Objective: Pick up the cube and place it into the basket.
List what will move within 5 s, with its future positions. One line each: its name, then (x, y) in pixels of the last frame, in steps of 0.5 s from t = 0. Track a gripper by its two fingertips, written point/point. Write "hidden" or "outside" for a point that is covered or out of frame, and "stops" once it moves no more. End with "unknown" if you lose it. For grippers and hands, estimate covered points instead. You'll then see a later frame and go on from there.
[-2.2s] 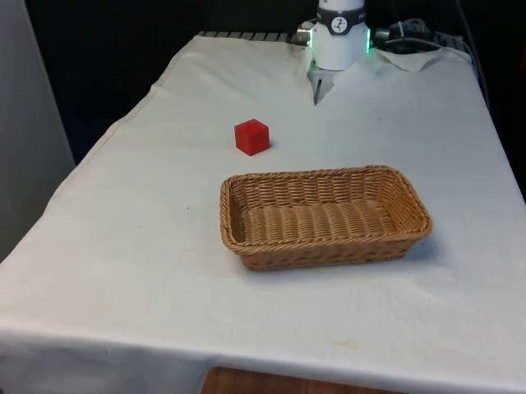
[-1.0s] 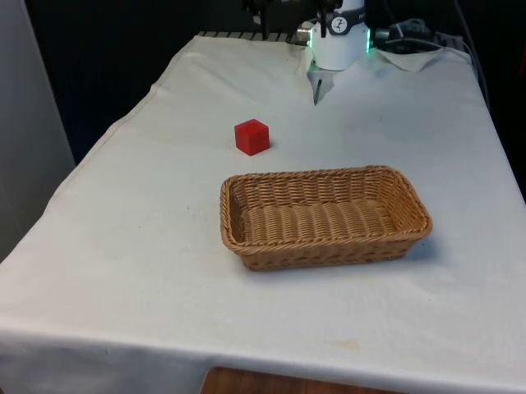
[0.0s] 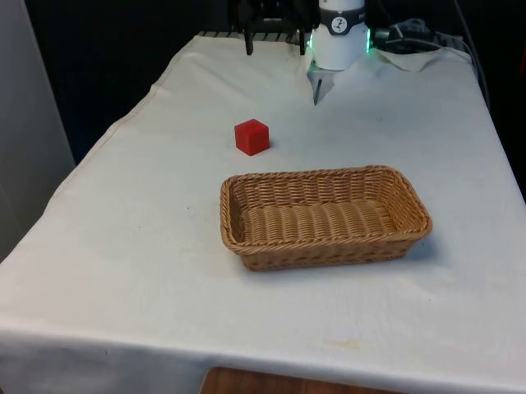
black robot gripper: (249, 54)/(302, 54) (250, 71)/(300, 76) (249, 85)/(297, 91) (248, 92)/(294, 101) (248, 98)/(290, 110) (247, 105)/(286, 119) (244, 113)/(281, 129) (239, 117)/(273, 135) (233, 123)/(265, 142) (232, 124)/(264, 143) (237, 127)/(259, 143)

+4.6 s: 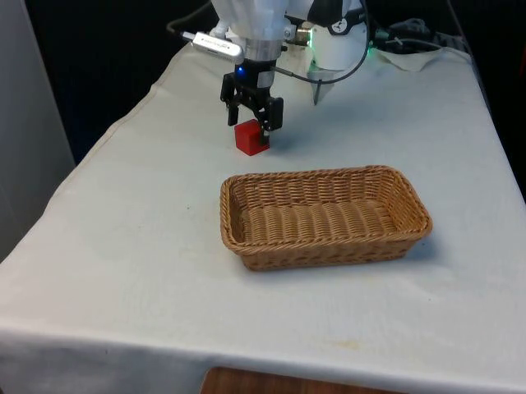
red cube: (252, 137) (249, 136) (248, 136) (248, 136) (248, 136) (248, 136) (248, 136) (248, 136) (247, 136) (245, 128) (243, 118)
black robot gripper: (233, 124)/(264, 143) (238, 127)/(258, 144) (239, 128)/(257, 144) (239, 128)/(257, 144) (235, 126)/(261, 143) (234, 126)/(263, 143) (238, 128)/(259, 144) (239, 128)/(257, 144) (238, 127)/(256, 143) (236, 118)/(254, 134) (233, 108)/(253, 125)

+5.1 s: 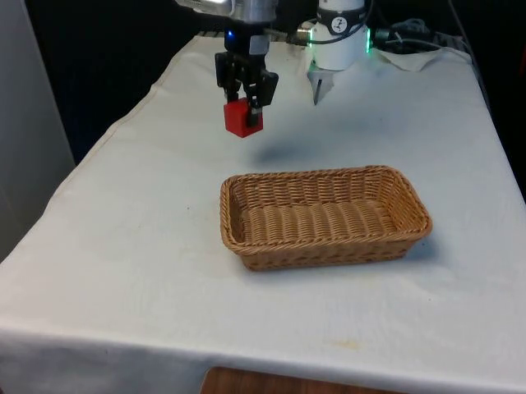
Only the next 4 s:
red cube: (243, 117) (243, 111) (243, 114) (251, 124) (266, 140) (282, 162) (288, 187) (298, 202) (307, 209)
black robot gripper: (233, 107)/(252, 124) (233, 101)/(253, 118) (231, 103)/(253, 122) (240, 113)/(262, 133) (254, 128)/(278, 149) (270, 149)/(294, 172) (277, 175)/(300, 199) (287, 189)/(310, 214) (296, 196)/(320, 221)

